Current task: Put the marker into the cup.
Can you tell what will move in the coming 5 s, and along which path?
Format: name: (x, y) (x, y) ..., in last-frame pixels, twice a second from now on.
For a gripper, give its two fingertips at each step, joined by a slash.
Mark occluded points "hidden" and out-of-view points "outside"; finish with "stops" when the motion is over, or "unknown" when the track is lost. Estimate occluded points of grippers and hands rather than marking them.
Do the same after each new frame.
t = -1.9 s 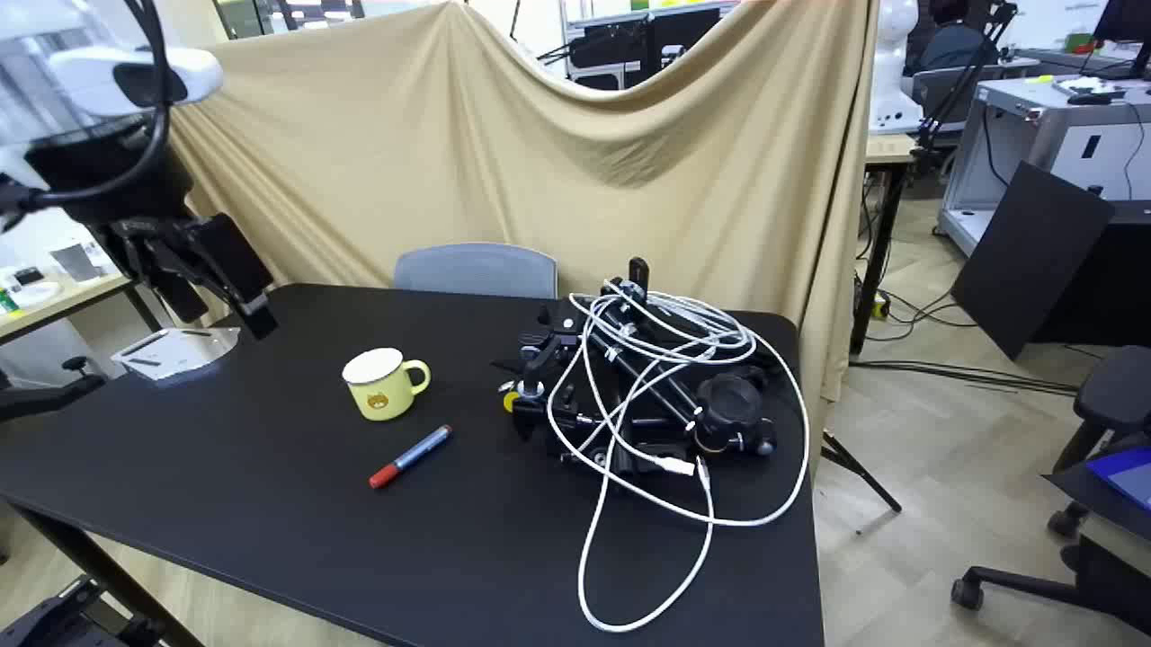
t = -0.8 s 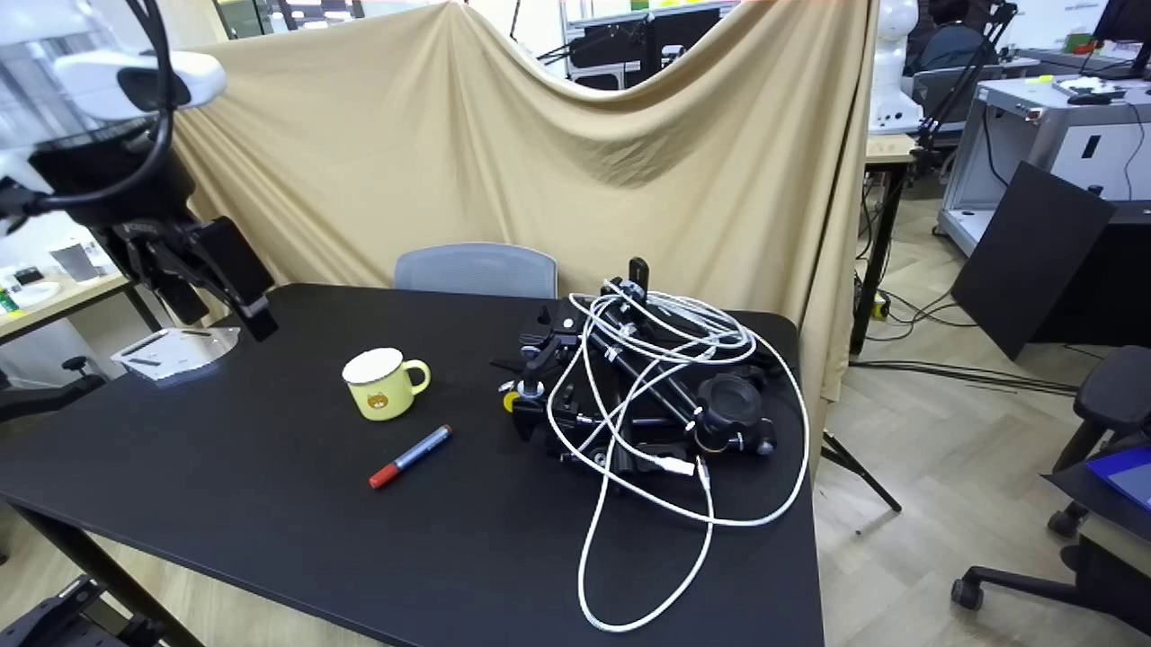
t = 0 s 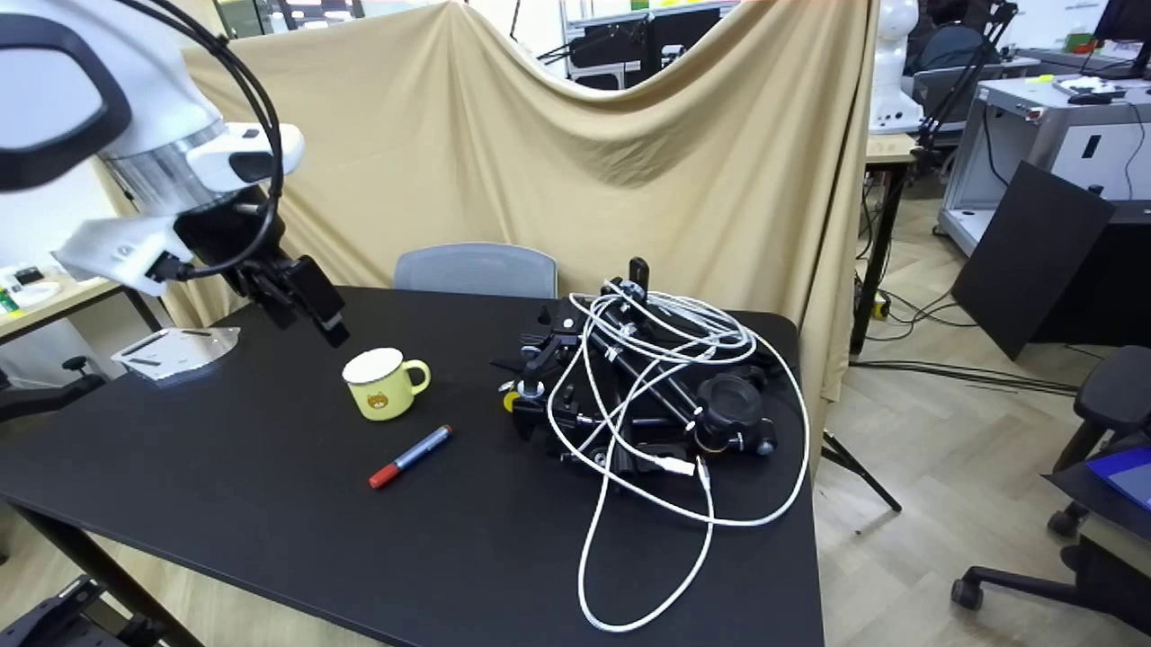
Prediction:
marker with red cap: (410, 457) (410, 457) (410, 457) (410, 457) (410, 457) (410, 457) (410, 456) (409, 455) (409, 454) (407, 448) (378, 424)
gripper: (341, 340)/(293, 323) (375, 373)/(336, 353) (386, 400)/(347, 379) (388, 416)/(350, 393) (420, 445)/(381, 423) (433, 445)/(396, 423) (431, 447)/(396, 425) (427, 456)/(394, 433) (419, 461)/(404, 449) (416, 453)/(409, 447) (390, 425)/(380, 421)

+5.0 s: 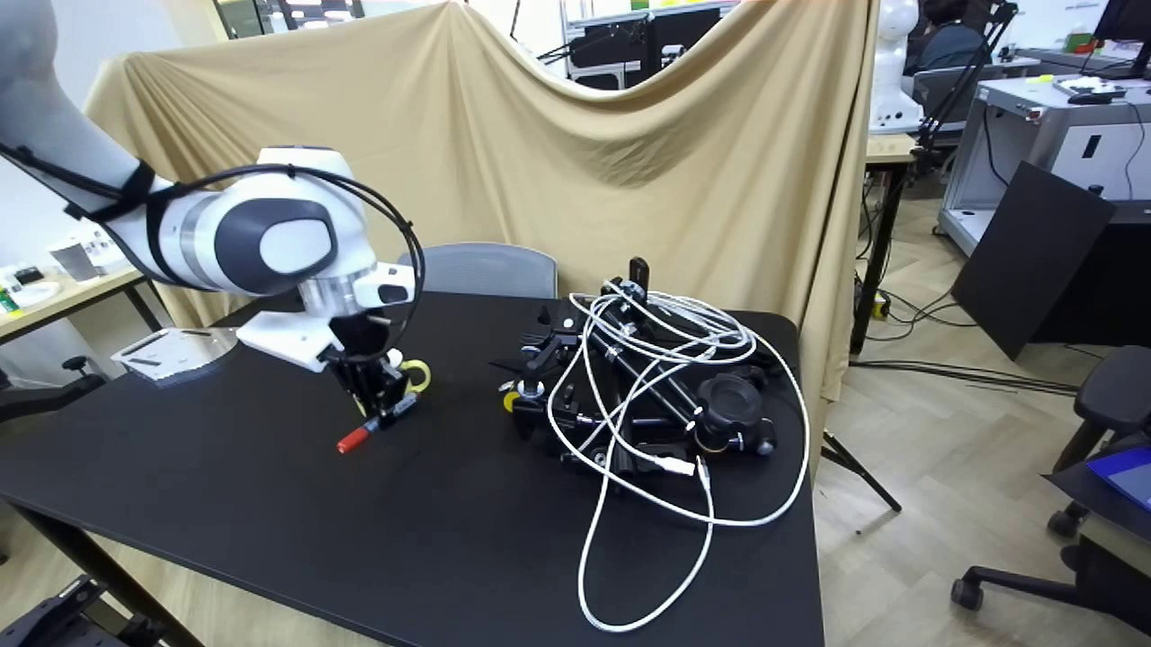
marker with red cap: (378, 424) (347, 374) (344, 357) (341, 350) (337, 357) (337, 360) (338, 361) (343, 355) (353, 357) (369, 373) (379, 386)
gripper: (390, 425)/(380, 421) (358, 378)/(347, 376) (359, 351)/(346, 351) (351, 356)/(337, 356) (350, 358)/(336, 359) (350, 359)/(337, 360) (349, 367)/(336, 367) (355, 358)/(341, 358) (363, 365)/(350, 365) (380, 363)/(349, 362) (397, 339)/(343, 342)

